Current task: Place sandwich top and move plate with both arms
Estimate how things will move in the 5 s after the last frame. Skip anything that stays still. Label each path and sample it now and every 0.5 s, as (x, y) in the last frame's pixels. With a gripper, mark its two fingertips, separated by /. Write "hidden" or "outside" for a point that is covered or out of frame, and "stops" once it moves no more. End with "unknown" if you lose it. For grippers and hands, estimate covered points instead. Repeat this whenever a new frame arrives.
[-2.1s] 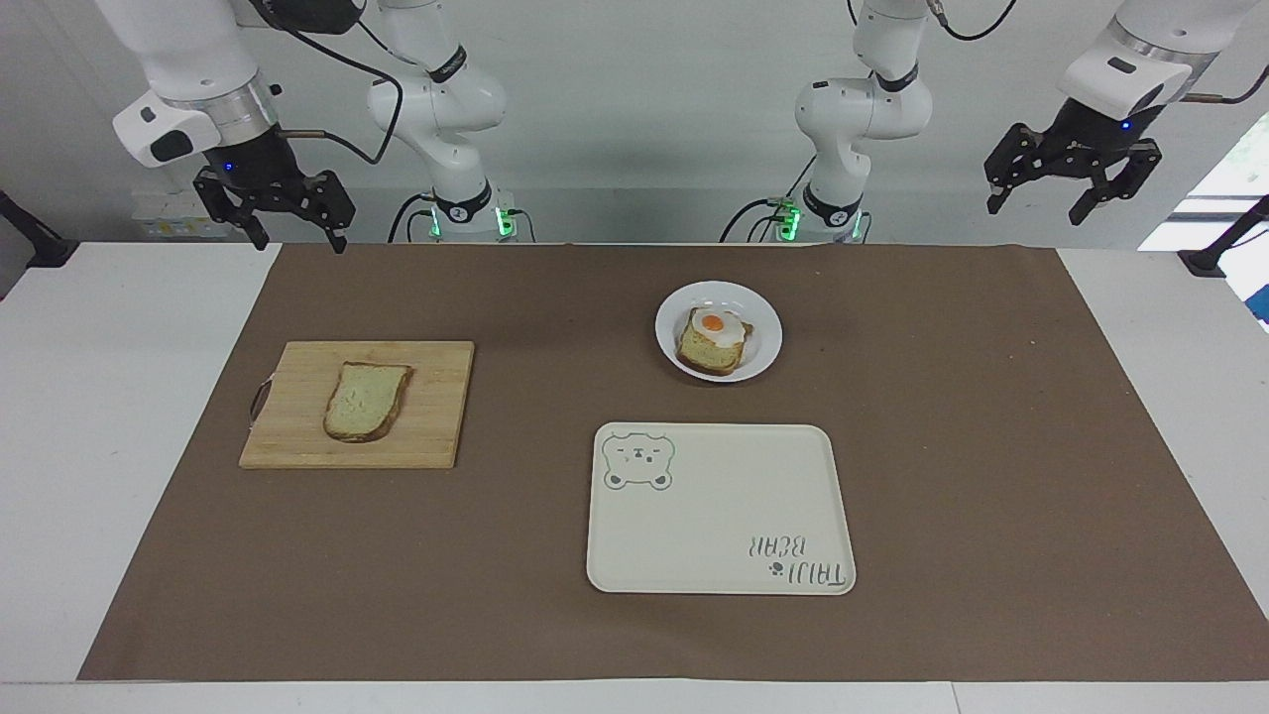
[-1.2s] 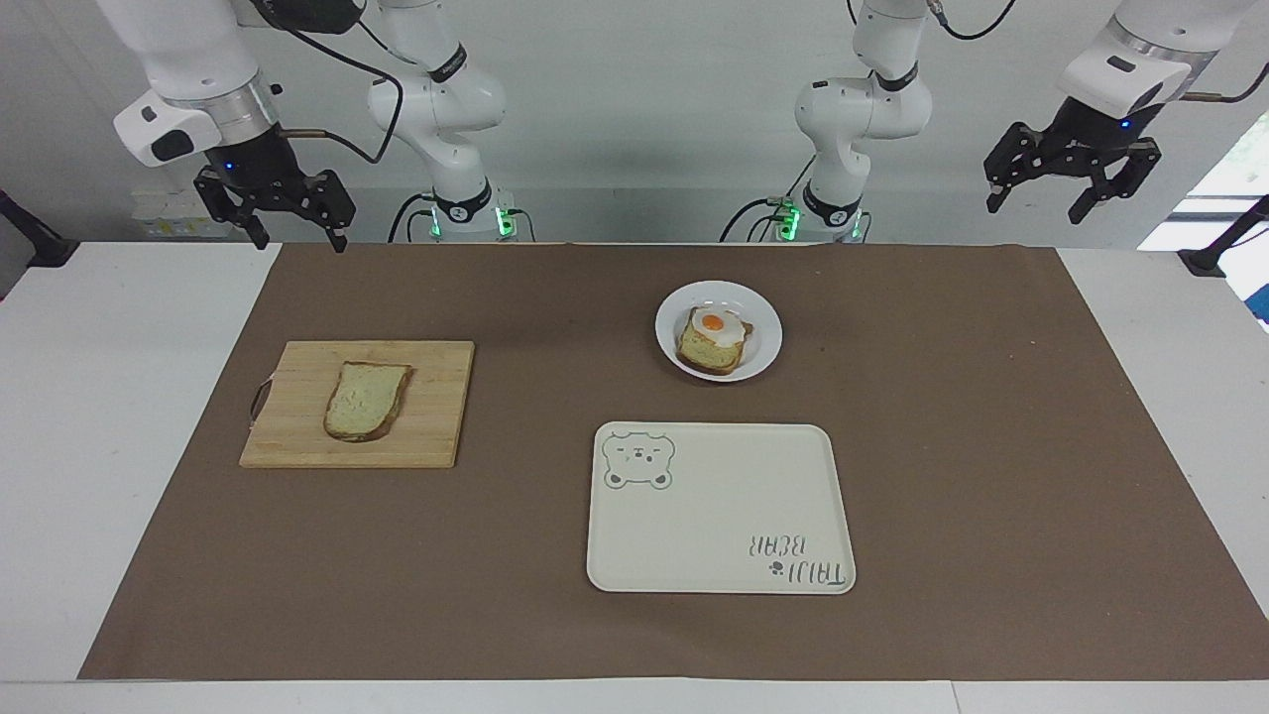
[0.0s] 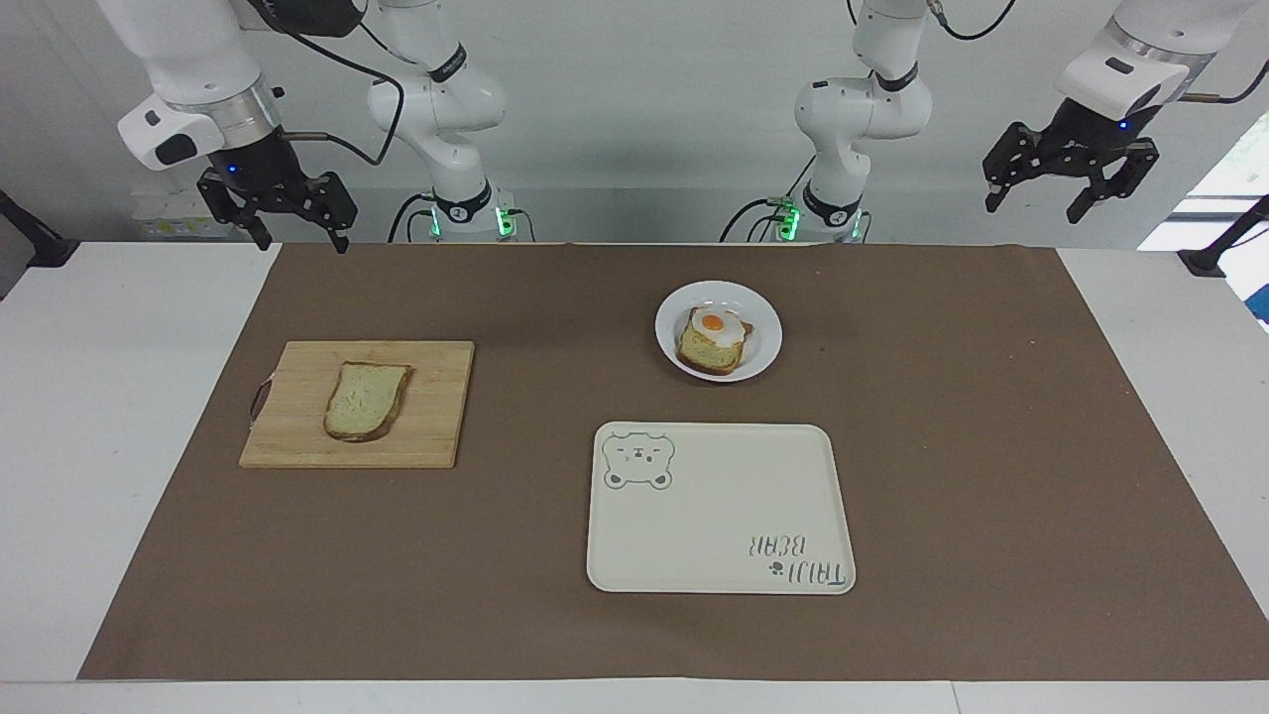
robot's right gripper: (269, 245)/(341, 248) (269, 244)/(341, 247) (271, 243)/(343, 246) (266, 246)/(336, 249) (255, 283)/(322, 284) (266, 326)/(328, 327) (276, 373)/(332, 372) (298, 403)/(348, 399) (304, 406)/(350, 402) (316, 408)/(347, 405) (332, 409)/(341, 409)

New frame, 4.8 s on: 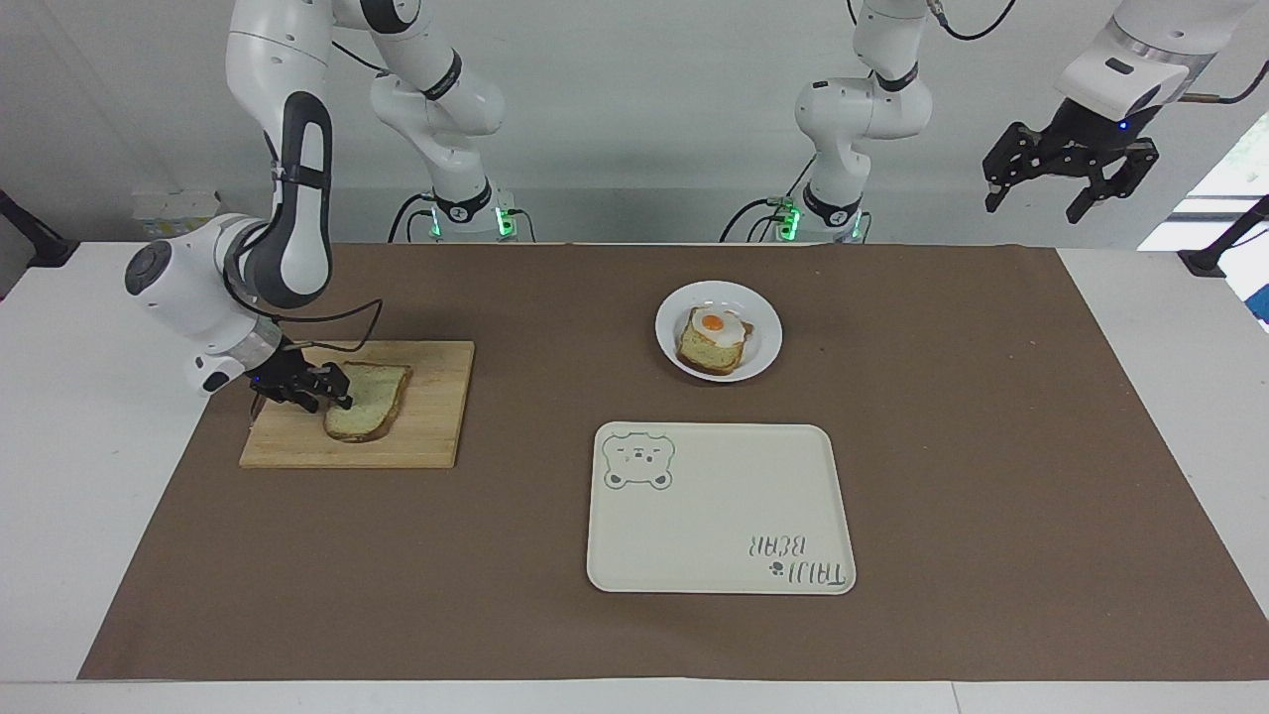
plain bread slice: (367, 401) (367, 401) (364, 399) (361, 376) (359, 334) (371, 317) (426, 312) (490, 310) (560, 312) (632, 309) (670, 310)
robot's right gripper: (331, 410)/(343, 408) (334, 409)/(339, 409) (332, 407)/(336, 406) (328, 387)/(333, 385) (326, 344)/(331, 342) (338, 324)/(343, 322) (388, 322)/(392, 320) (456, 317)/(461, 316) (529, 318)/(534, 318) (597, 312)/(602, 311) (661, 321)/(666, 319)

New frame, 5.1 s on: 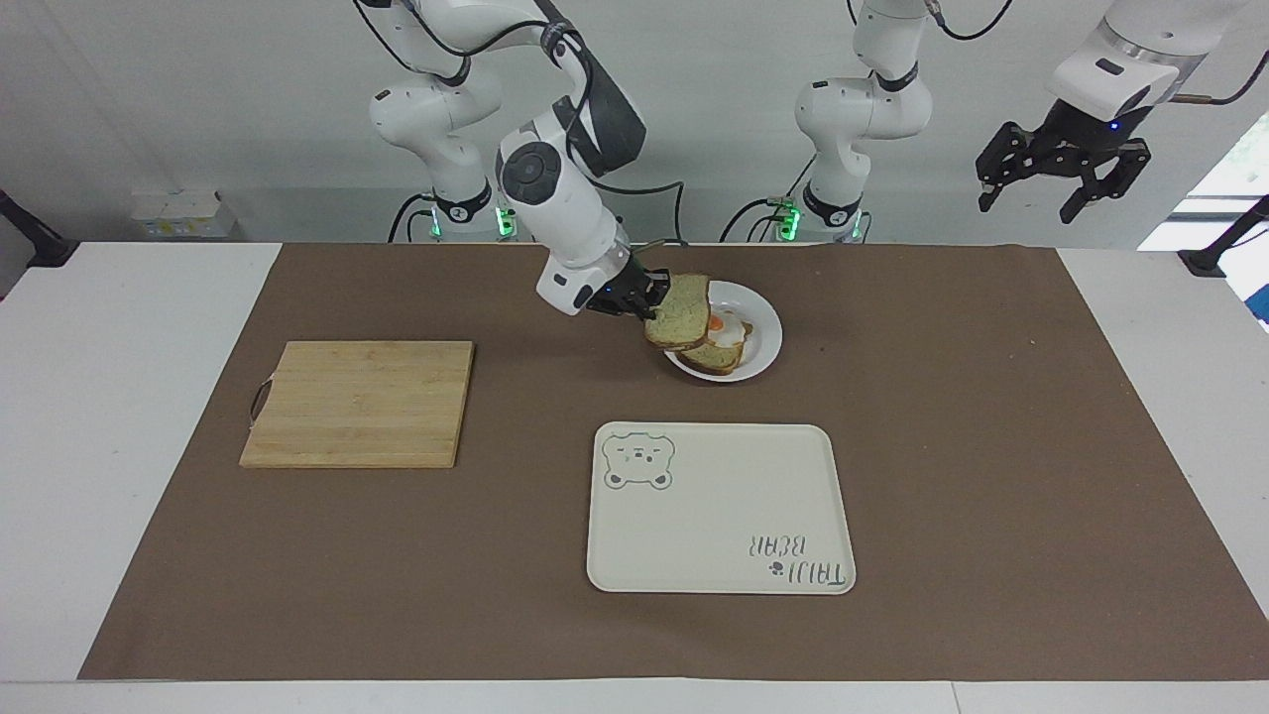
plain bread slice: (676, 311) (722, 333) (728, 341) stops
robot's left gripper: (988, 207)/(1064, 216) (988, 206)/(1064, 216) (988, 206)/(1063, 216) (984, 200)/(1059, 210) (987, 198)/(1062, 207) (957, 198)/(1025, 214) (874, 267)/(924, 286) (815, 294)/(849, 314) (801, 305)/(822, 325) (787, 321)/(801, 342) (779, 330)/(788, 344)
robot's right gripper: (672, 327)/(676, 325) (699, 349)/(704, 347) (701, 353)/(706, 351) (694, 356)/(712, 350) (659, 365)/(709, 351) (582, 356)/(637, 345) (502, 325)/(557, 321) (416, 331)/(476, 330) (349, 315)/(414, 315) (297, 280)/(367, 283) (273, 246)/(347, 251)

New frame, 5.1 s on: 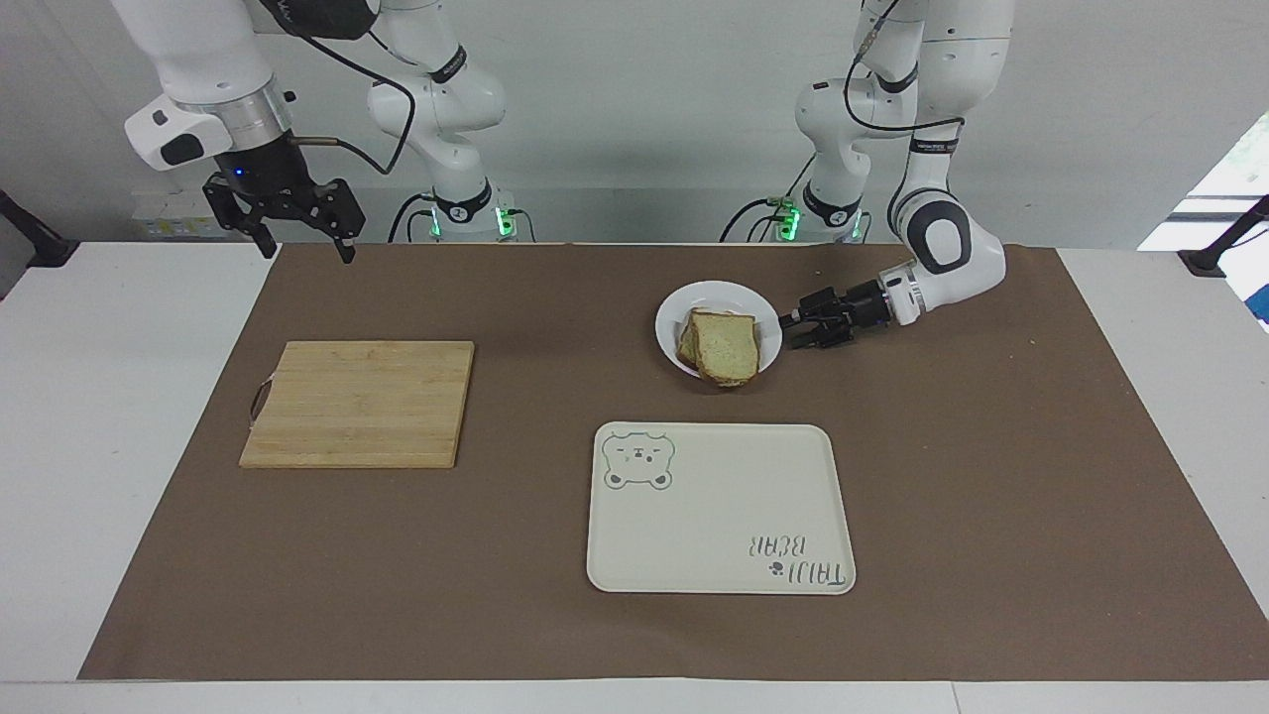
plain bread slice: (726, 349) (725, 348) (732, 355) (757, 377) (774, 402) (763, 447) (734, 509) (732, 525) stops
white round plate: (718, 331) (717, 331) (723, 336) (746, 358) (760, 382) (748, 425) (722, 482) (717, 497) stops
bread slice with fried egg: (714, 339) (713, 339) (720, 347) (744, 371) (758, 396) (746, 440) (720, 500) (717, 514) stops
robot's left gripper: (778, 330)/(785, 343) (766, 328)/(774, 340) (766, 335)/(766, 336) (796, 354)/(797, 355) (825, 413)/(826, 414) (799, 479)/(800, 480) (775, 480)/(781, 483) (847, 451)/(899, 474) (952, 335)/(1028, 357) (973, 212)/(1052, 225) (973, 215)/(1047, 220)
robot's right gripper: (274, 245)/(347, 249) (273, 227)/(347, 231) stops

